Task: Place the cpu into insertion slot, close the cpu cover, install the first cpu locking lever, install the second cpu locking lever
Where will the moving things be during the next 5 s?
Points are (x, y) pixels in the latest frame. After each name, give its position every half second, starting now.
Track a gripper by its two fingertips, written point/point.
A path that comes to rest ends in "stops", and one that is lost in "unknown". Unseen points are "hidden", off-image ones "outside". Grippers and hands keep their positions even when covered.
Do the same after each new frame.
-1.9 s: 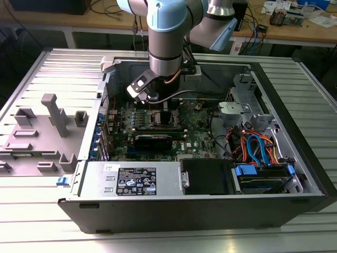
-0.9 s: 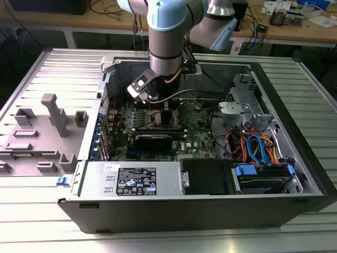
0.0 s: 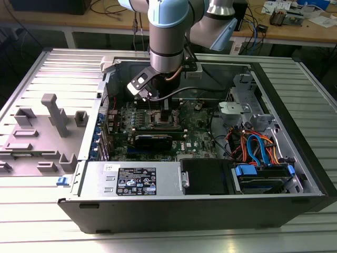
gripper: (164, 120)/(164, 115) (164, 118)/(164, 117) (164, 118)/(164, 117) (164, 118)/(164, 117) (164, 117)/(164, 117) (164, 117)/(164, 117) (164, 116)/(164, 116) (164, 115)/(164, 115) stops

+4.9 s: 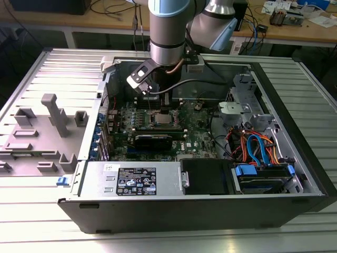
gripper: (165, 113)/(165, 113) (165, 112)/(165, 112) (165, 111)/(165, 111) (165, 111)/(165, 111) (165, 111)/(165, 111) (165, 110)/(165, 110) (165, 110)/(165, 109) (165, 109)/(165, 109) (165, 109)/(165, 109) (165, 108)/(165, 108) (165, 106)/(165, 106)

